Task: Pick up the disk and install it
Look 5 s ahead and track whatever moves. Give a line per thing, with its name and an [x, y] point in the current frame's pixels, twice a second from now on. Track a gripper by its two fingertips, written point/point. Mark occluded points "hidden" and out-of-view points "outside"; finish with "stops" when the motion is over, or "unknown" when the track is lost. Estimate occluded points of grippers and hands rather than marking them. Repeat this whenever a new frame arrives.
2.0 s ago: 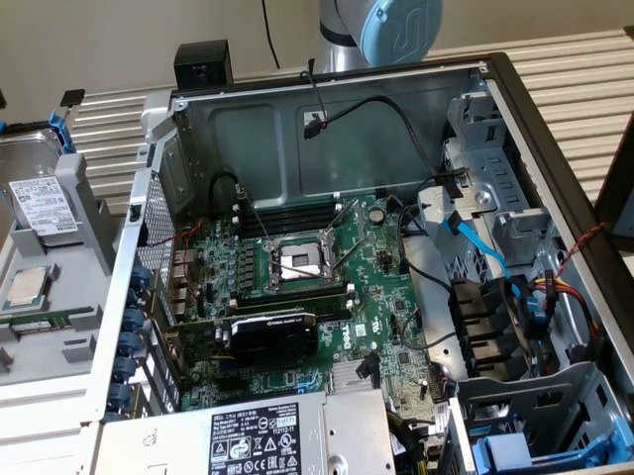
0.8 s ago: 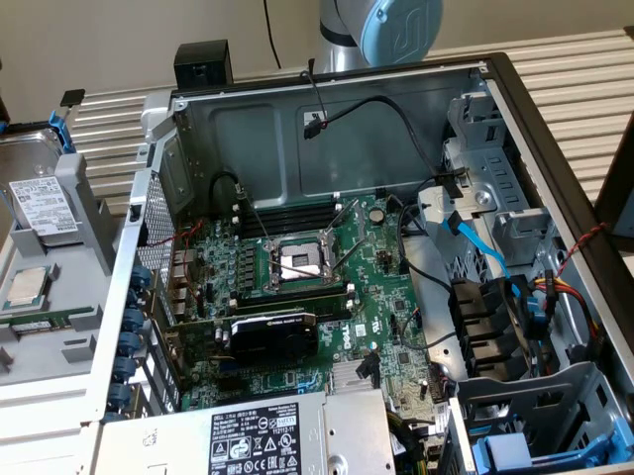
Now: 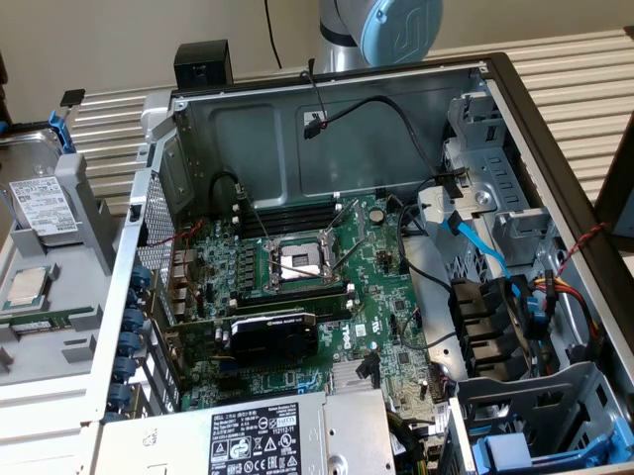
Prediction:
black robot gripper: [0, 169]/[10, 135] [0, 172]/[11, 137] [0, 174]/[12, 139] [1, 177]/[14, 141] [1, 177]/[14, 142] [2, 178]/[14, 142] [3, 179]/[14, 144] stops

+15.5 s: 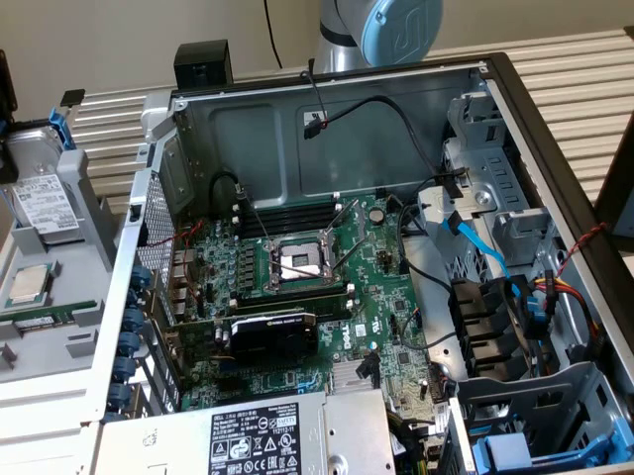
black robot gripper: [9, 181]/[20, 153] [7, 176]/[16, 157] [6, 174]/[14, 158] [6, 174]/[14, 158] [5, 173]/[13, 158] [5, 173]/[13, 157] [4, 172]/[12, 156] [4, 171]/[12, 155] [2, 168]/[10, 152] [0, 164]/[8, 148] [0, 162]/[7, 146]

